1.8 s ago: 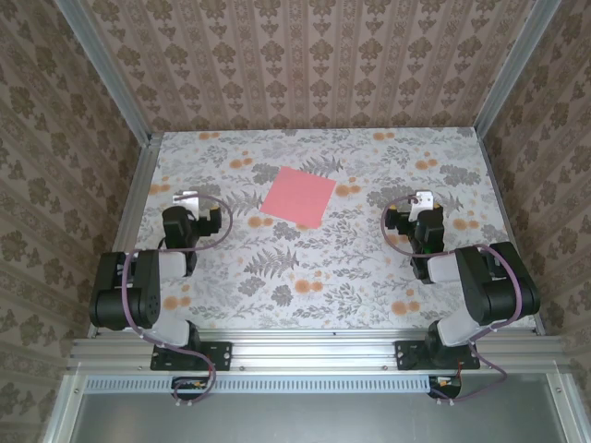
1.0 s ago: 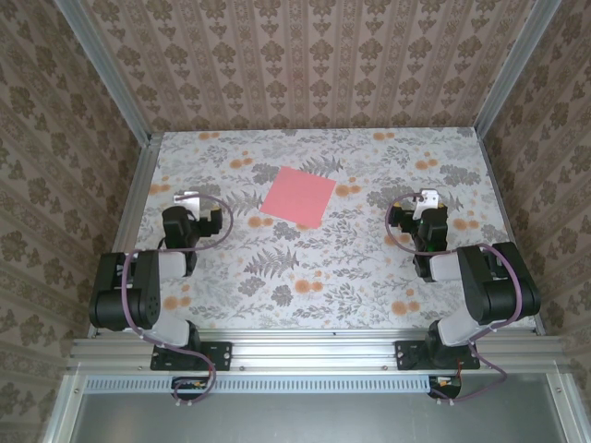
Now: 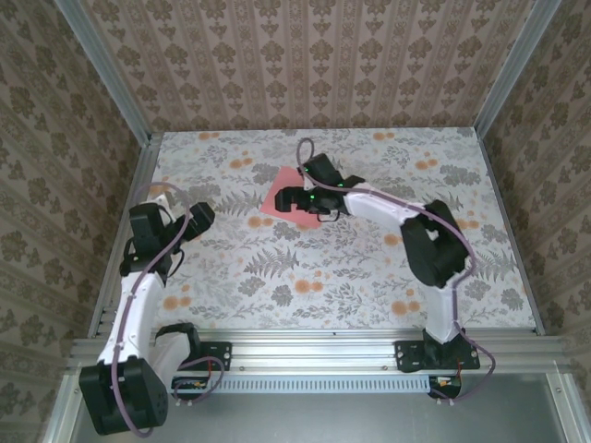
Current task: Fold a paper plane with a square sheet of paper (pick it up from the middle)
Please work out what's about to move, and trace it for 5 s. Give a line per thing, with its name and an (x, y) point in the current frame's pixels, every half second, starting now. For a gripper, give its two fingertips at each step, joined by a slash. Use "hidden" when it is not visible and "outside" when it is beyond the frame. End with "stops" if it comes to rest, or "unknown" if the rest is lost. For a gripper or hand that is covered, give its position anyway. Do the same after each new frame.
pink square paper sheet: (298, 197) (297, 199) (331, 236) (335, 244) (337, 246) (337, 246) (337, 246) (337, 246) (330, 244) (319, 239) (331, 245)
robot's left gripper: (183, 224)/(207, 209) (186, 235)/(211, 222) (199, 237)/(223, 227) (232, 242)/(258, 240) (231, 236)/(259, 232) (237, 235)/(264, 231) (240, 236)/(267, 232) (241, 235)/(268, 231) (242, 234)/(270, 231) (246, 232)/(274, 229) (255, 232)/(283, 231)
robot's right gripper: (280, 204)/(307, 206) (264, 207)/(291, 212) (302, 255)/(330, 255) (332, 241)/(366, 239) (320, 244)/(348, 239) (321, 247)/(348, 239) (321, 250)/(348, 244) (323, 249)/(346, 245) (325, 247)/(341, 244) (315, 237)/(326, 237) (330, 244)/(342, 247)

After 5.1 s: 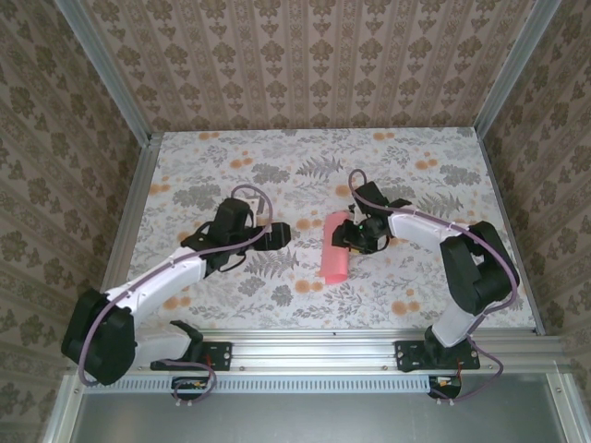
pink square paper sheet: (336, 246) (339, 252) (341, 254) stops
robot's left gripper: (258, 232)/(286, 231) (280, 233)/(305, 234) (288, 238)/(308, 235) (296, 238)/(312, 236) (303, 238)/(317, 236) (306, 239)/(319, 238) (309, 237)/(322, 236) (311, 238)/(323, 236) (313, 239)/(323, 238) (328, 242)/(328, 242) (335, 249)/(336, 249)
robot's right gripper: (334, 245)/(347, 249) (339, 251)/(354, 255) (342, 253)/(358, 256) (345, 256)/(362, 258) stops

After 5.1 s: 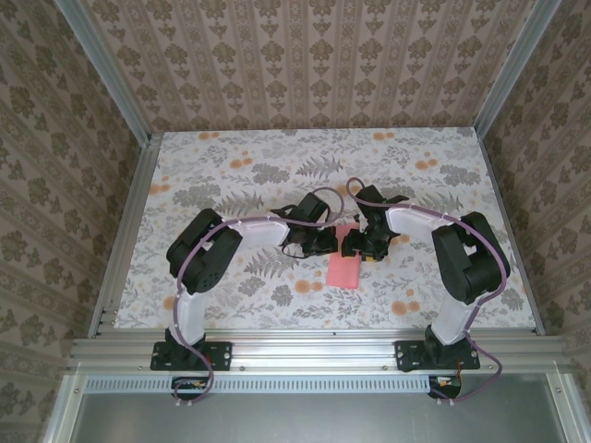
robot's right gripper: (347, 257)/(363, 260) (346, 255)/(364, 258) (343, 242)/(347, 243) (347, 257)/(351, 258) (349, 258)/(353, 260) (349, 266)/(353, 268) (349, 258)/(353, 260) (349, 271)/(354, 273) (348, 279)/(353, 282) (349, 279)/(354, 282) (353, 285)/(358, 288)

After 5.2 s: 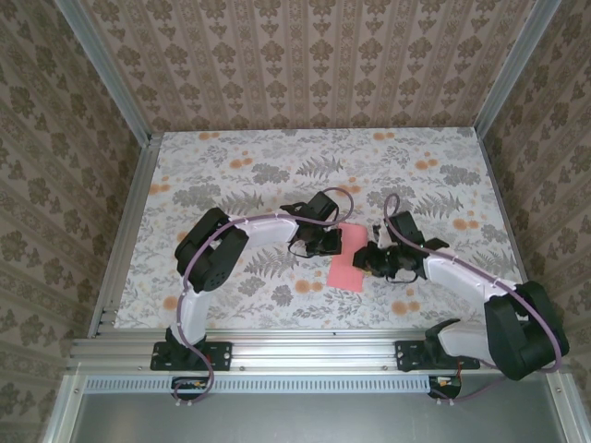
robot's right gripper: (352, 265)/(357, 267) (353, 264)/(357, 266) (353, 246)/(357, 249) (355, 245)/(359, 248) (355, 241)/(359, 244) (356, 226)/(360, 229) (359, 232)/(364, 235) (362, 231)/(366, 234) (363, 226)/(367, 229) (364, 231)/(368, 234) (364, 238)/(368, 242)

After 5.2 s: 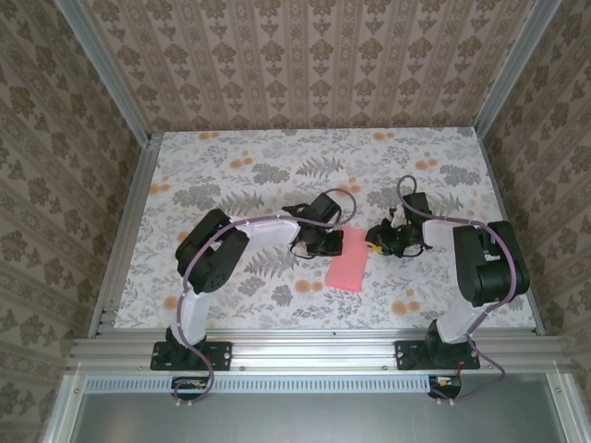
robot's right gripper: (364, 242)/(368, 246) (358, 254)/(363, 258) (355, 262)/(360, 266) (354, 270)/(359, 274) (356, 286)/(361, 289) (353, 293)/(358, 296) (357, 252)/(363, 256) (359, 236)/(364, 240) (361, 228)/(366, 233) stops

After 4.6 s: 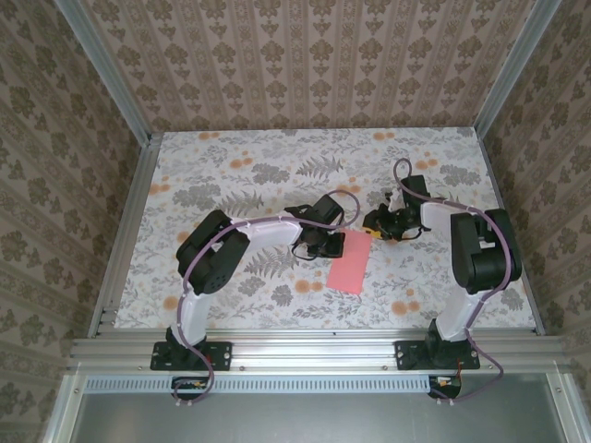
robot's left gripper: (337, 256)/(337, 256) (335, 260)/(336, 260) (312, 247)/(324, 245) (313, 256)/(326, 253) (319, 261)/(332, 258) (321, 261)/(333, 258) (317, 261)/(330, 258) (315, 259)/(327, 256) (319, 258)/(331, 255) (321, 263)/(333, 260) (328, 262)/(335, 260)
robot's right gripper: (362, 227)/(367, 231) (364, 229)/(371, 234) (363, 257)/(374, 263) (354, 269)/(366, 275) (353, 268)/(364, 273) (347, 261)/(356, 265) (356, 252)/(368, 255) (352, 259)/(363, 264) (352, 266)/(363, 271) stops

